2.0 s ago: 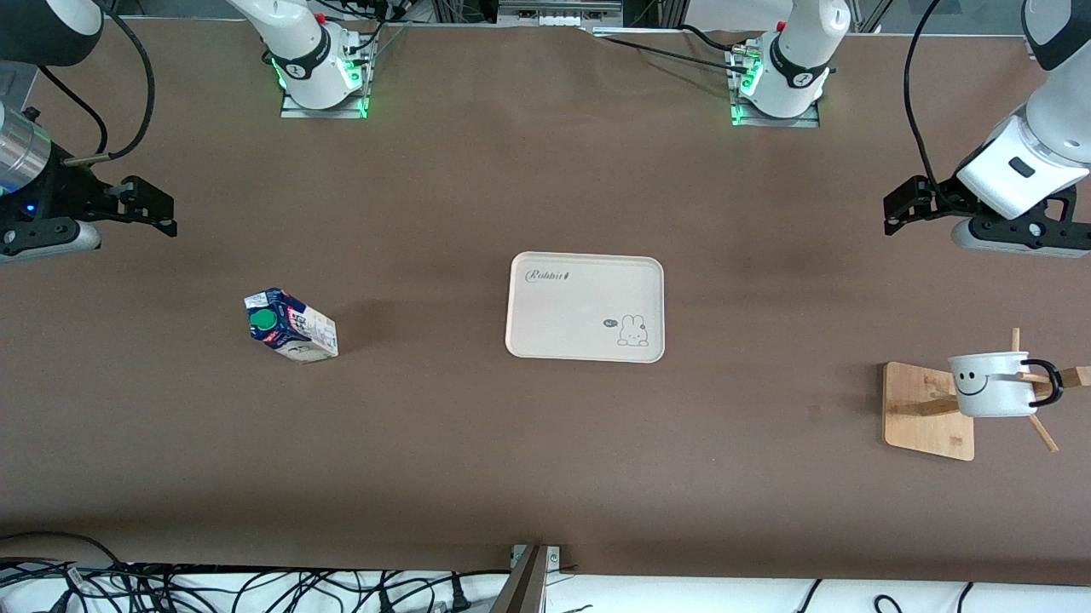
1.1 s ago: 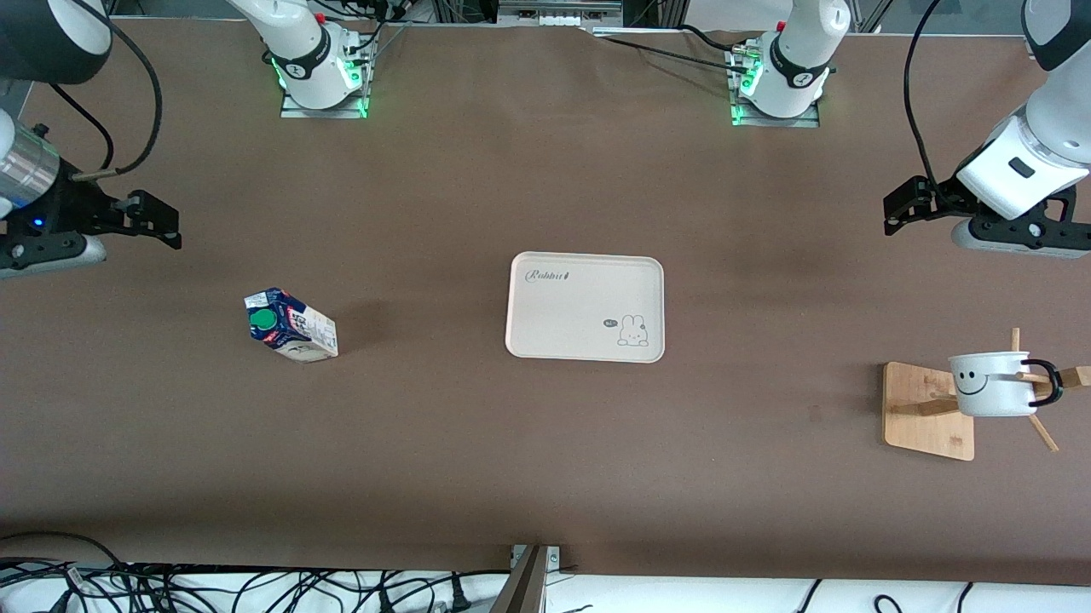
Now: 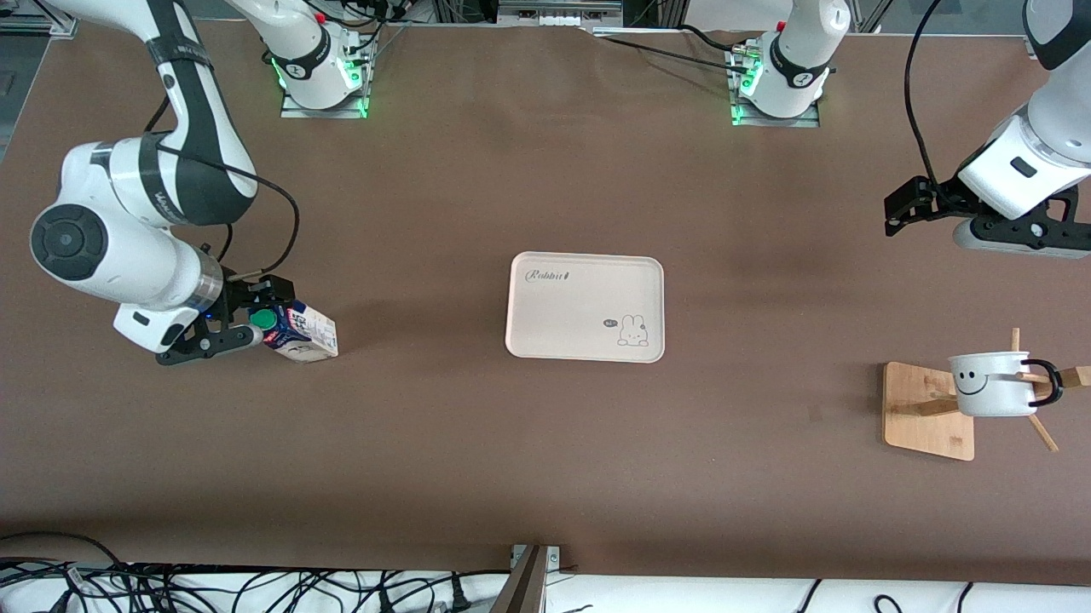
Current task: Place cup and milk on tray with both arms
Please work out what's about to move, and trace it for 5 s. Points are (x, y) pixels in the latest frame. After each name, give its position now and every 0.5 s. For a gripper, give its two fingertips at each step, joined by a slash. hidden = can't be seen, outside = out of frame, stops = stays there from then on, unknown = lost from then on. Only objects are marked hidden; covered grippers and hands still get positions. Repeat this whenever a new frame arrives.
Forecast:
blue and white milk carton: (292, 325) (292, 325) (291, 326) (285, 332) (401, 308) (533, 291) (546, 292) stops
robot's right gripper: (232, 315)/(286, 301) (234, 318)/(286, 306) (250, 317)/(289, 309) (261, 320)/(280, 316) (380, 288)/(400, 286) (529, 268)/(548, 267) (536, 279)/(555, 278) (531, 281)/(550, 281) (529, 277)/(555, 276) (516, 283)/(567, 284) (419, 312)/(475, 320)

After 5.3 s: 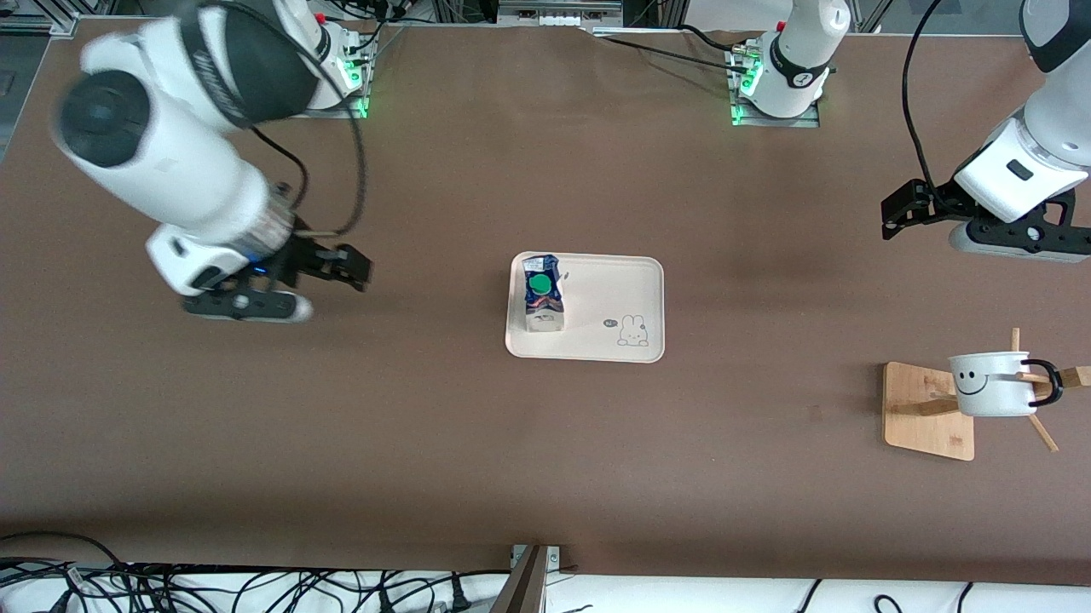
robot's left gripper: (887, 234)/(956, 241) (887, 234)/(956, 241) (885, 236)/(953, 243) (882, 244)/(948, 247) (884, 257)/(950, 259) (885, 257)/(951, 259) (918, 307)/(982, 303) (921, 322)/(979, 311) (925, 331)/(981, 317) (937, 342)/(992, 327) (941, 358)/(984, 339)
robot's right gripper: (297, 281)/(358, 284) (172, 214)/(232, 214) (146, 207)/(209, 204) (136, 207)/(202, 205) (128, 212)/(194, 211) (118, 228)/(186, 227) (120, 233)/(187, 232) (115, 240)/(182, 239) stops

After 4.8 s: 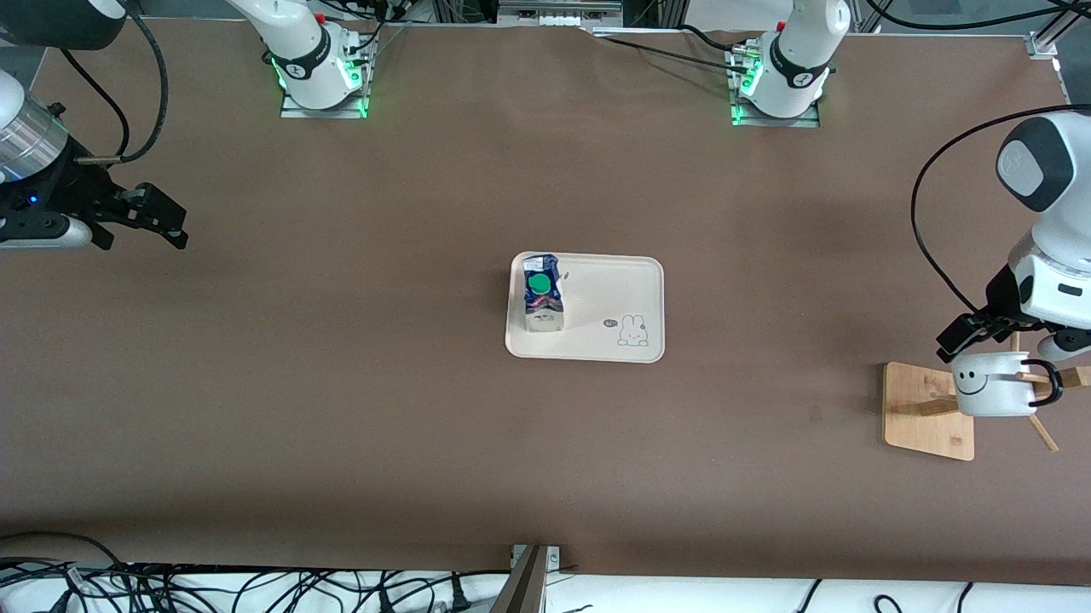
white smiley mug: (999, 383) (1000, 383) (1002, 383) (996, 380) (970, 377) (924, 378) hidden hidden hidden hidden hidden
robot's left gripper: (945, 357)/(993, 339) (950, 364)/(978, 351) (956, 364)/(966, 359) (954, 359)/(957, 358) (934, 351)/(937, 349) (892, 346)/(896, 345) (823, 319)/(827, 320) (735, 258)/(739, 258) (651, 262)/(655, 262) (618, 285)/(622, 285) (604, 281)/(608, 280)

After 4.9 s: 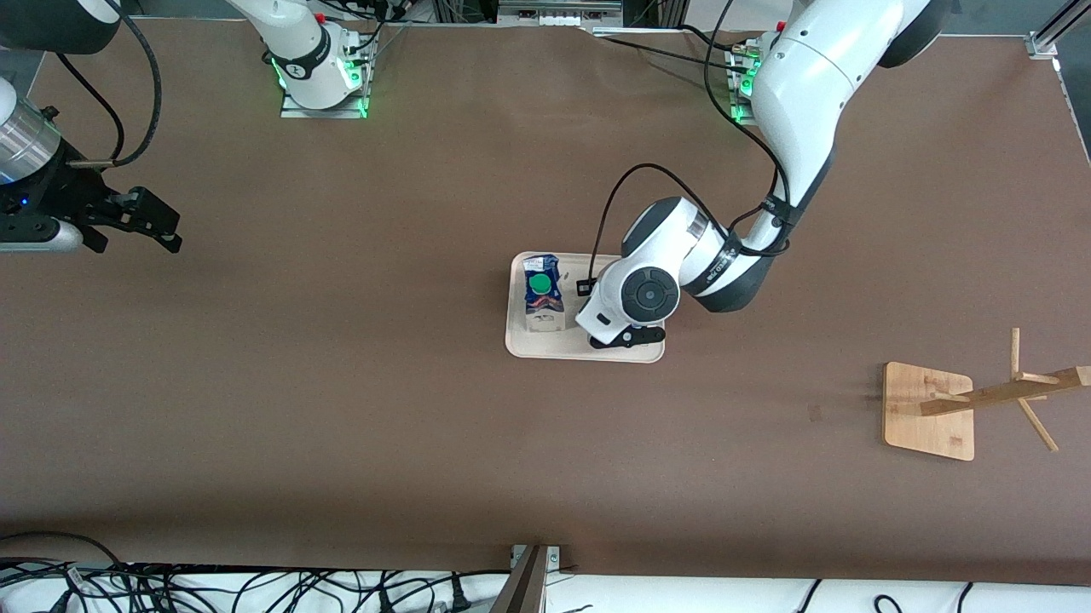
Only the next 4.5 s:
robot's left gripper: (604, 281)/(608, 280) (604, 281)/(608, 281) (595, 292)/(615, 290) (589, 300)/(634, 296) (589, 302)/(634, 297) (593, 306)/(638, 302) (605, 303)/(657, 302) (686, 269)/(750, 272) (785, 241)/(852, 249) (895, 210)/(963, 225)

